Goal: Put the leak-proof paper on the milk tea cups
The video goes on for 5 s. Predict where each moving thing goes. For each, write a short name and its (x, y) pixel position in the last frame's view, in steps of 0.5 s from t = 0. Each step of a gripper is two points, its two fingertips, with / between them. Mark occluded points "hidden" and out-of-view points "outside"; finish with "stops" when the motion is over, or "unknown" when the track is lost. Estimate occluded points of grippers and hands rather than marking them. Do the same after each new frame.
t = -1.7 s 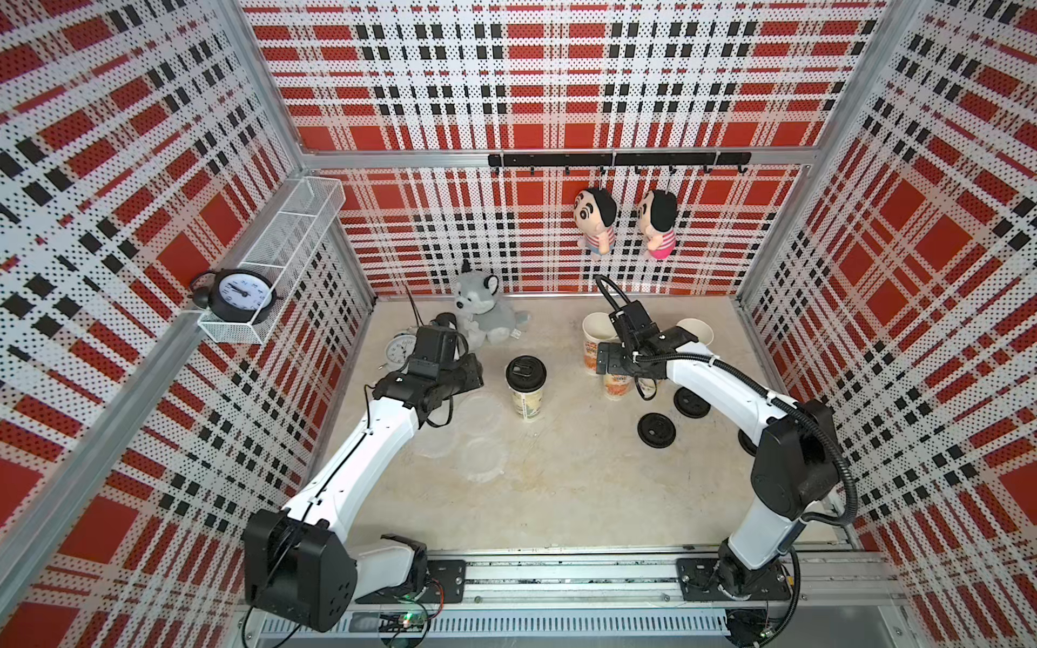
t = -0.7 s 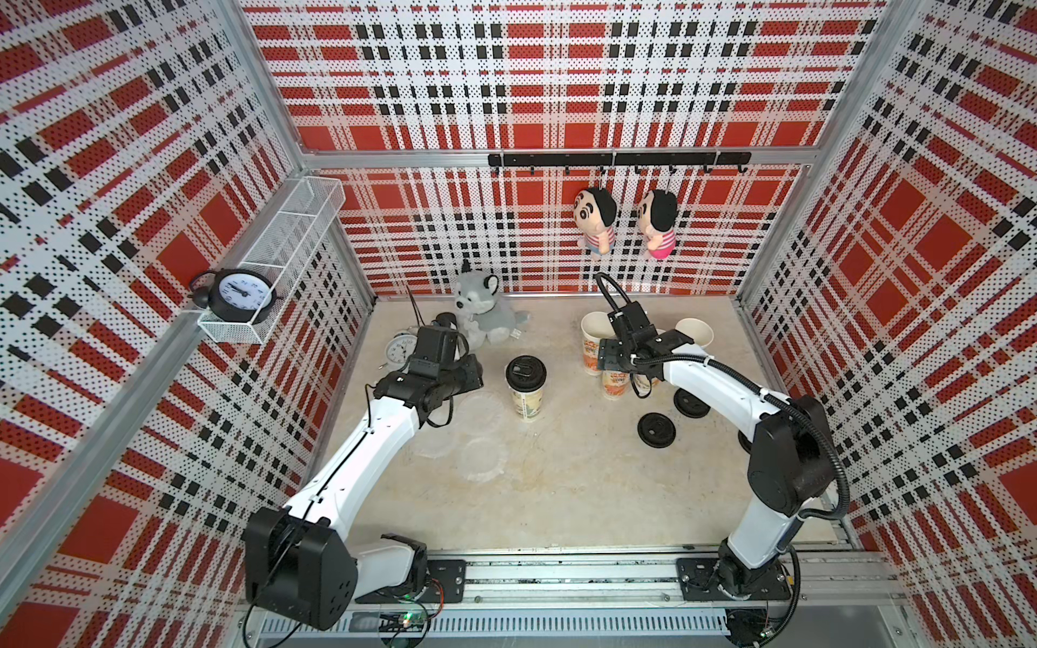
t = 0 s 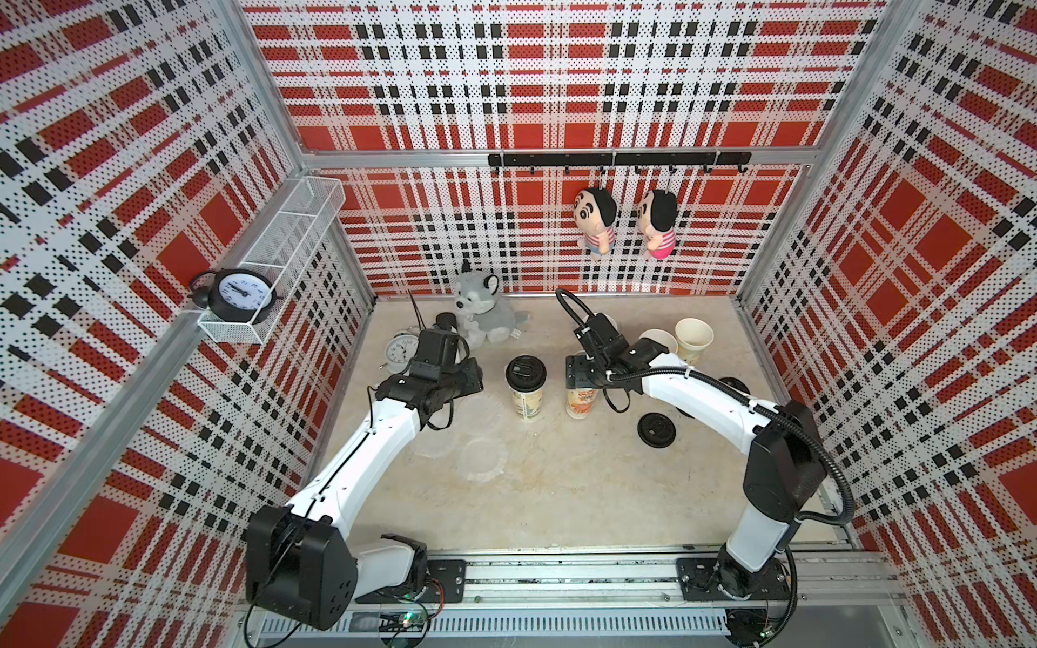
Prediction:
robot's left gripper: (462, 377)/(481, 372) (462, 377)/(481, 372) (458, 379)/(479, 373) (445, 403)/(460, 396) (456, 408)/(469, 403) (456, 406)/(470, 402) (459, 407)/(473, 404) (458, 386)/(474, 383) (456, 411)/(473, 409) stops
robot's right gripper: (567, 374)/(598, 374) (561, 381)/(595, 380) (560, 387)/(599, 387) (579, 365)/(622, 367) (603, 364)/(643, 369) (602, 364)/(642, 369) (600, 364)/(640, 370) stops

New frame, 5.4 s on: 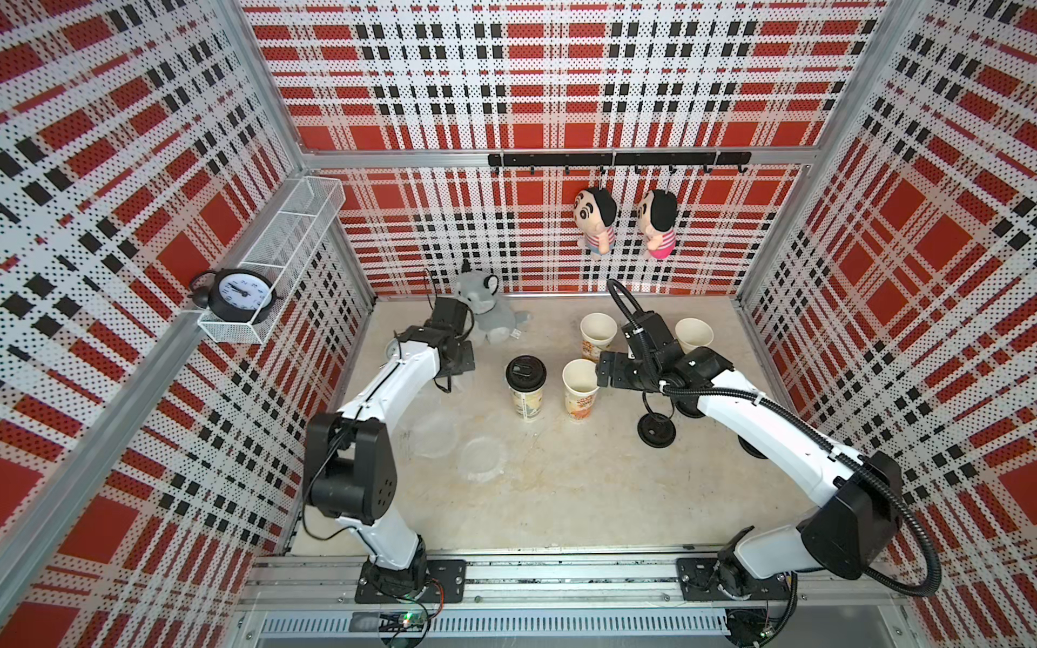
translucent round leak-proof paper: (465, 371) (475, 332) (533, 351) (590, 371) stops
robot's left gripper: (453, 364)/(455, 364) (491, 306)/(493, 306) (577, 358)/(579, 358) (573, 369)/(574, 369) (574, 363)/(575, 363) (569, 365)/(570, 365) (565, 366)/(571, 367) (562, 367)/(571, 369) (559, 370)/(570, 372) (558, 362)/(574, 365) (548, 343)/(570, 345)
robot's right gripper: (598, 368)/(638, 373) (629, 350)/(669, 360) (643, 358)/(683, 369) (643, 359)/(683, 371) (643, 359)/(682, 371) (641, 359)/(680, 371) (641, 360)/(679, 371) (640, 361)/(679, 373) (639, 361)/(678, 373) (639, 361)/(680, 373) (651, 399)/(693, 411)

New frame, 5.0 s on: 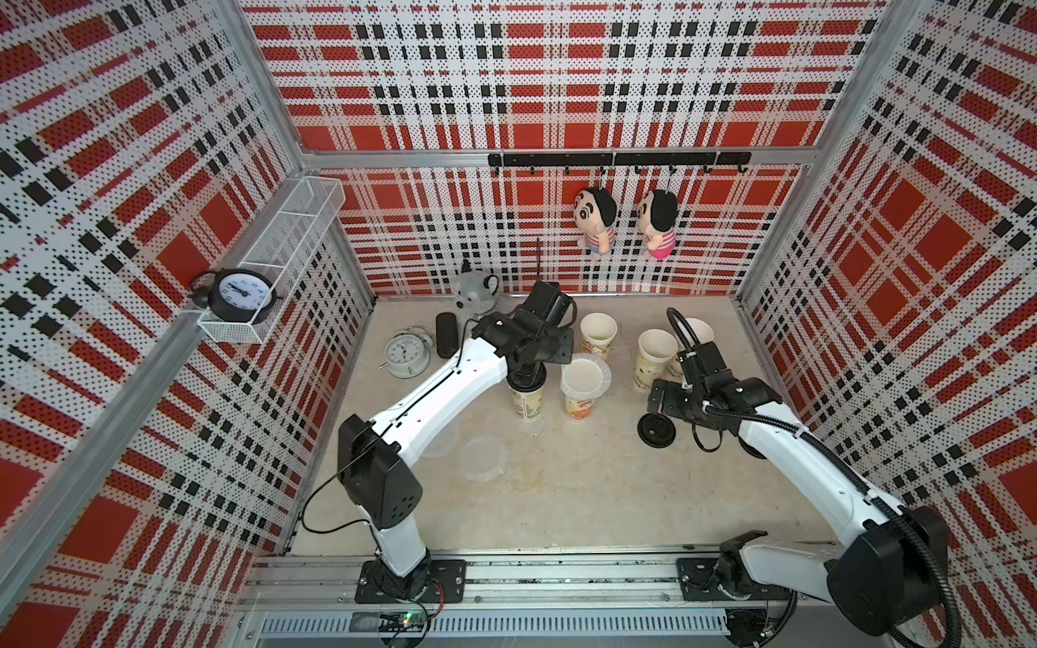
black plastic cup lid: (656, 429) (656, 429) (656, 429) (656, 429) (655, 428) (651, 378) (621, 368) (585, 371) stops
robot's left gripper: (549, 343)/(570, 345) (527, 346)/(549, 347) (527, 347)/(549, 347) (527, 347)/(549, 347) (527, 350)/(548, 351) (523, 351)/(545, 351) (518, 351)/(539, 351) (509, 348)/(531, 347) stops
robot's right gripper: (651, 399)/(693, 411) (644, 423)/(683, 434) (642, 425)/(677, 435) (642, 424)/(674, 433) (644, 426)/(674, 434) (640, 378)/(674, 381) (588, 358)/(620, 349) (572, 374)/(601, 361) stops

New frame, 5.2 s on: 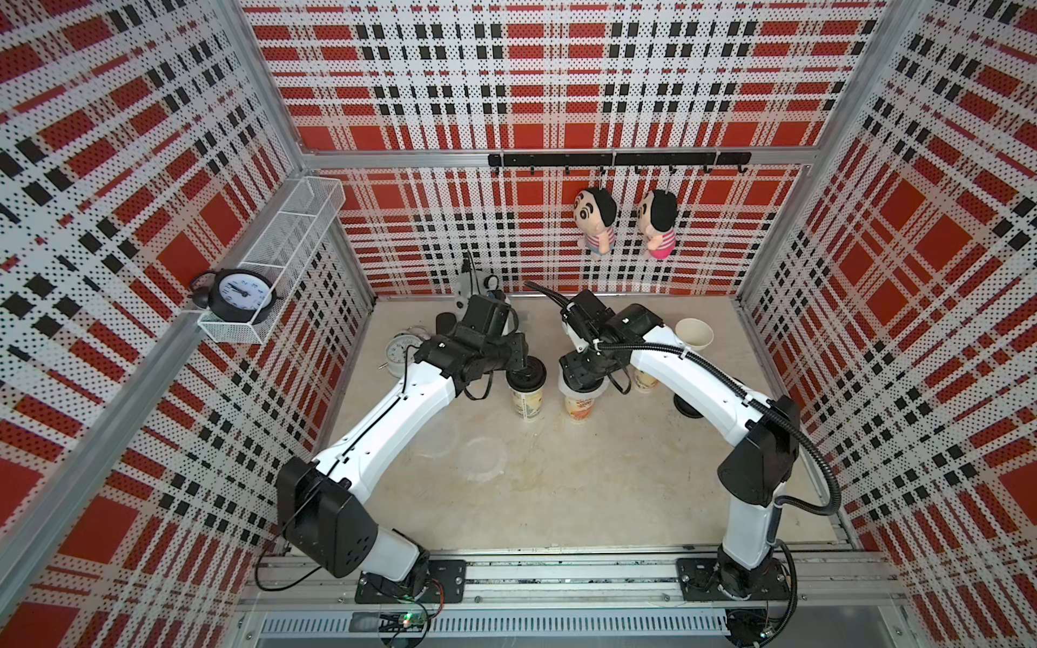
robot's left gripper: (506, 349)/(527, 348) (506, 349)/(527, 348) (506, 349)/(527, 348) (532, 340)/(554, 342) (565, 352)/(587, 360) (563, 356)/(585, 364) stops
robot's right gripper: (569, 378)/(597, 365) (567, 377)/(597, 364) (565, 377)/(599, 363) (602, 346)/(641, 342) (637, 374)/(675, 379) (636, 374)/(673, 380) (636, 374)/(672, 379) (634, 374)/(671, 379) (631, 374)/(666, 379) (608, 380)/(633, 383) (602, 373)/(625, 375)

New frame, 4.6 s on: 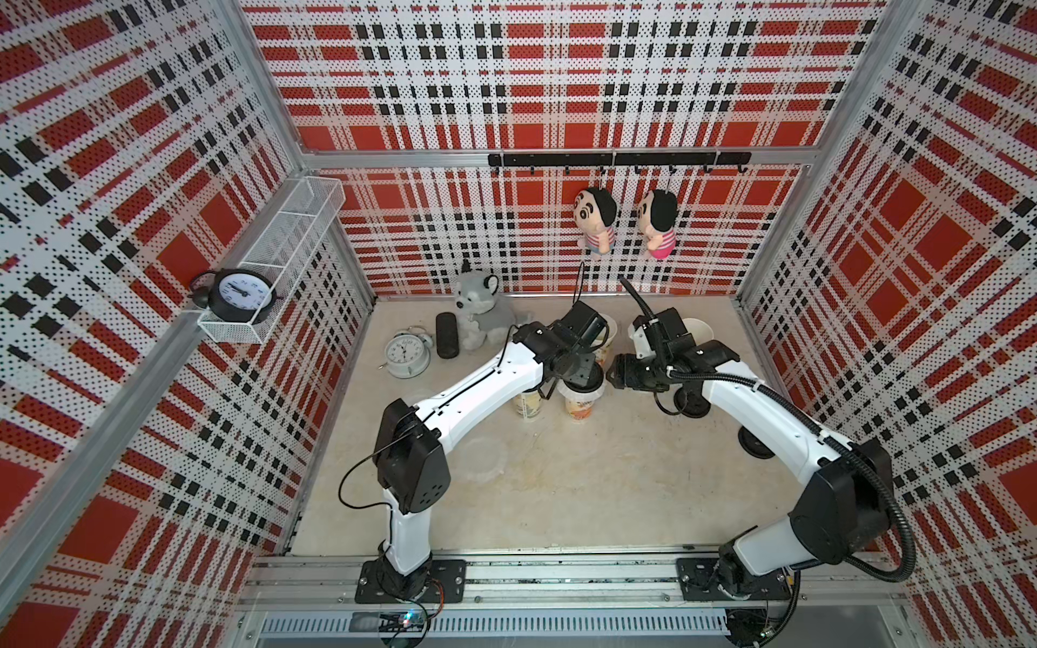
robot's right gripper: (607, 376)/(631, 379) (600, 374)/(623, 377) (601, 376)/(623, 378) (602, 375)/(624, 379) (599, 365)/(622, 368) (587, 370)/(610, 374) stops

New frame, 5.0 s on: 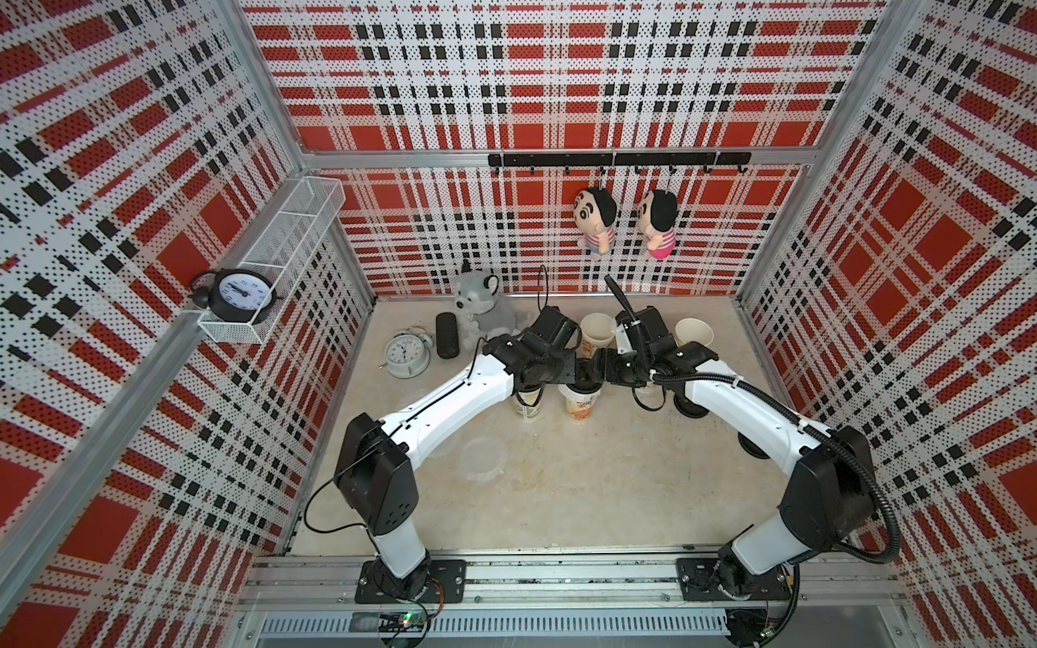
robot's left gripper: (560, 367)/(567, 367) (559, 369)/(567, 369) (560, 375)/(568, 375) (560, 378)/(567, 379) (561, 379)/(568, 379) (562, 366)/(574, 367) (562, 353)/(574, 354) (555, 338)/(567, 339) (539, 342)/(555, 343) (532, 342)/(551, 342) (528, 346)/(547, 346)
robot's right gripper: (587, 369)/(609, 372) (587, 369)/(609, 372) (586, 369)/(608, 373) (584, 369)/(606, 373) (583, 369)/(604, 373) (584, 365)/(605, 369) (580, 368)/(601, 371) (578, 356)/(611, 360) (578, 322)/(617, 323) stops

